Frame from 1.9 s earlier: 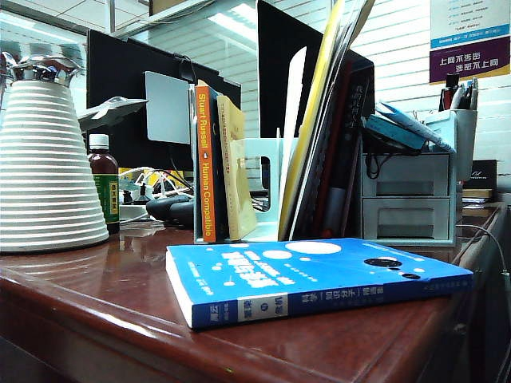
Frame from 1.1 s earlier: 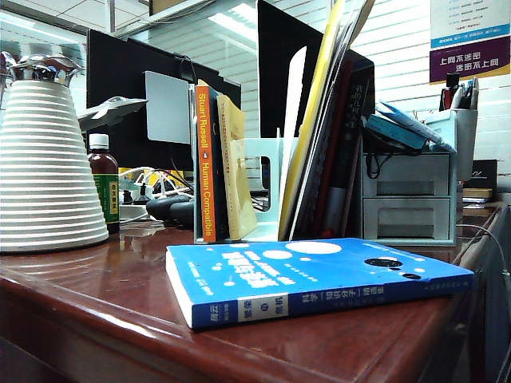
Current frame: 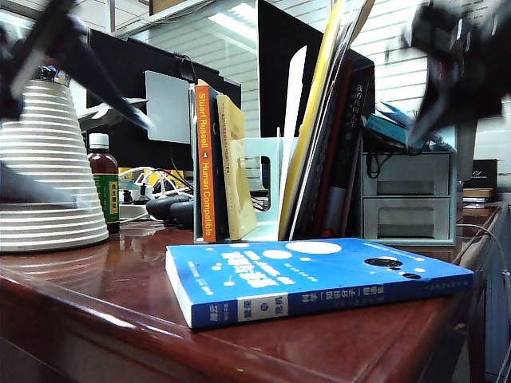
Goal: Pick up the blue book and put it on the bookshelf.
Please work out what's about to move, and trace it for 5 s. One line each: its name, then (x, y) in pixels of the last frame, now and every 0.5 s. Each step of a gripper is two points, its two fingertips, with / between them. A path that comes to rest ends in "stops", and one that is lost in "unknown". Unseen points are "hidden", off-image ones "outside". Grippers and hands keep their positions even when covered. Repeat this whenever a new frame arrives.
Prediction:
blue book: (307, 276) (307, 276) (307, 276) (297, 276) (270, 277) (264, 278) (265, 280) (260, 278) (252, 276) (256, 272) (260, 270)
robot's left gripper: (90, 200)/(145, 127) (81, 285)/(149, 216) (107, 291)/(169, 223) (122, 292)/(181, 222) (122, 292)/(181, 222) (116, 304)/(183, 226) (105, 317)/(179, 235) (107, 315)/(179, 233) (126, 289)/(187, 211) (129, 264)/(187, 193) (153, 196)/(205, 133)
robot's right gripper: (402, 140)/(402, 140) (404, 216)/(404, 216) (409, 252)/(409, 252) (392, 263)/(392, 263) (364, 252)/(364, 252) (370, 256)/(370, 256) (393, 274)/(393, 274) (366, 268)/(366, 268) (357, 266)/(357, 266) (356, 228)/(356, 228) (322, 170)/(322, 170)

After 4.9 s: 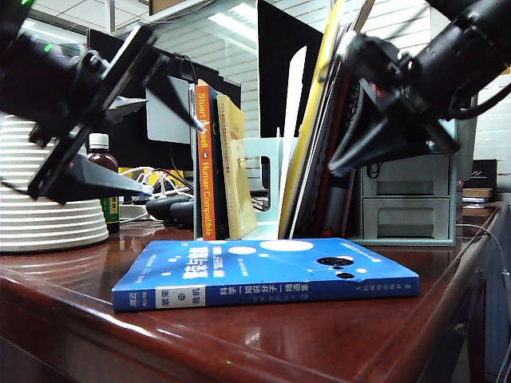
blue book: (260, 270) (259, 270) (254, 269) (246, 269) (235, 263) (253, 249) (255, 266) stops
robot's left gripper: (151, 195)/(201, 131) (145, 213)/(203, 151) (82, 262)/(162, 212) (103, 281)/(178, 231) (132, 258)/(196, 208) (163, 207)/(219, 166) (121, 199)/(188, 158) (116, 219)/(190, 163) (96, 238)/(178, 183) (111, 272)/(189, 211) (115, 288)/(192, 227)
robot's right gripper: (326, 167)/(326, 167) (337, 192)/(337, 192) (401, 253)/(401, 253) (380, 278)/(380, 278) (355, 264)/(355, 264) (388, 264)/(388, 264) (357, 192)/(357, 192) (351, 222)/(351, 222) (348, 244)/(348, 244) (330, 245)/(330, 245) (349, 241)/(349, 241)

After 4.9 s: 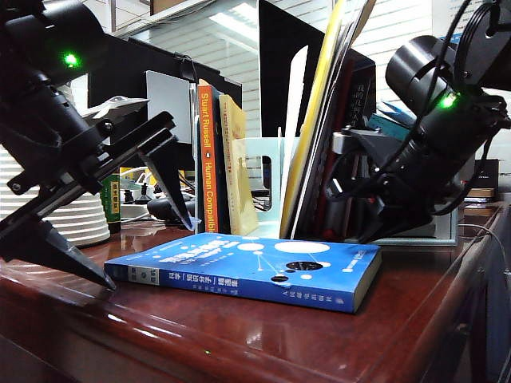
blue book: (255, 268) (245, 268) (242, 268) (250, 263) (258, 268) (258, 268) (256, 268) (265, 248) (277, 186) (272, 197) (267, 210)
book with orange spine: (213, 164) (216, 164) (223, 164) stops
pale yellow book: (238, 168) (239, 168) (247, 167) (262, 167) stops
robot's left gripper: (113, 289)/(191, 228) (135, 289)/(205, 226) (148, 283)/(212, 219) (167, 276)/(225, 210) (164, 282)/(225, 215) (164, 282)/(225, 215) (168, 278)/(227, 210) (195, 257)/(244, 183) (244, 155)/(260, 109) (235, 186)/(256, 133) (230, 202)/(259, 125)
robot's right gripper: (350, 243)/(350, 243) (328, 250)/(328, 250) (323, 251)/(323, 251) (315, 250)/(315, 250) (355, 222)/(355, 222) (344, 259)/(344, 259) (318, 258)/(318, 258) (323, 259)/(323, 259) (308, 257)/(308, 257) stops

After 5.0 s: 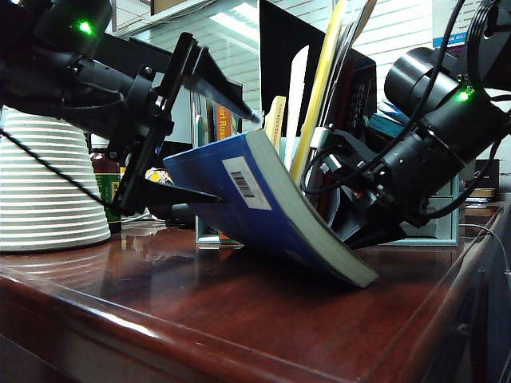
blue book: (267, 209) (267, 223) (270, 228) (269, 218) (252, 159) (217, 52) (213, 12) (226, 36) (228, 84) (235, 146) (234, 156)
robot's left gripper: (230, 203)/(260, 122) (221, 220)/(256, 142) (222, 213)/(233, 194) (221, 210)/(227, 199) (200, 118)/(206, 106) outside outside (202, 7)/(208, 3) (205, 55)/(213, 52) (226, 78)/(236, 75) (223, 65)/(246, 57)
robot's right gripper: (310, 254)/(310, 254) (316, 250)/(316, 250) (317, 243)/(317, 243) (314, 222)/(314, 222) (319, 148)/(319, 148) (336, 54)/(336, 54) (344, 8)/(344, 8) (339, 1)/(339, 1) outside outside outside

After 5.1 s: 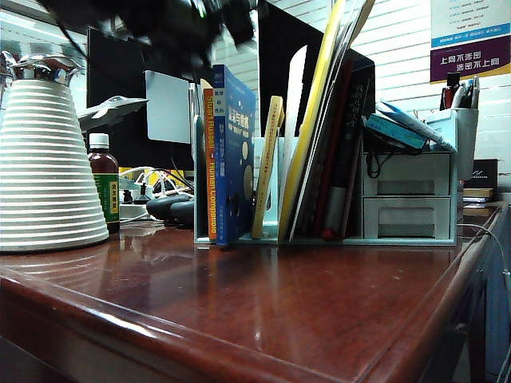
blue book: (234, 156) (229, 157) (224, 157) (231, 157) (238, 157) (253, 158) (253, 158) (249, 156) (249, 157) (255, 158) (255, 158)
robot's left gripper: (214, 49)/(248, 36) (213, 26)/(249, 13) (205, 62)/(244, 52) (187, 61)/(228, 53) (222, 114)/(226, 114) (225, 102)/(260, 94) (249, 119)/(283, 109) (230, 130)/(239, 129) (236, 136)/(249, 134) (193, 34)/(193, 34) (67, 21)/(71, 20)
robot's right gripper: outside outside outside outside outside outside outside outside outside outside (498, 24)/(498, 24)

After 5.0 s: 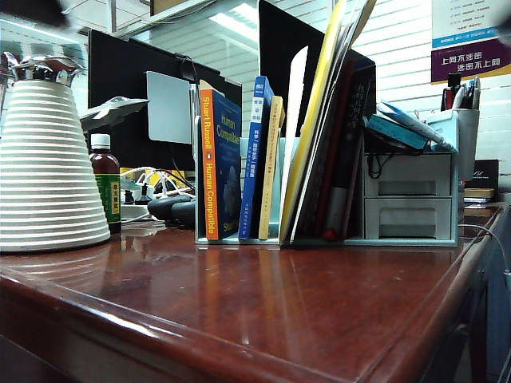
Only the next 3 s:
robot's left gripper: (76, 11)/(80, 10) (27, 84)/(31, 83) (9, 117)/(12, 116) outside outside stops
robot's right gripper: (487, 9)/(487, 9) outside outside outside outside outside outside

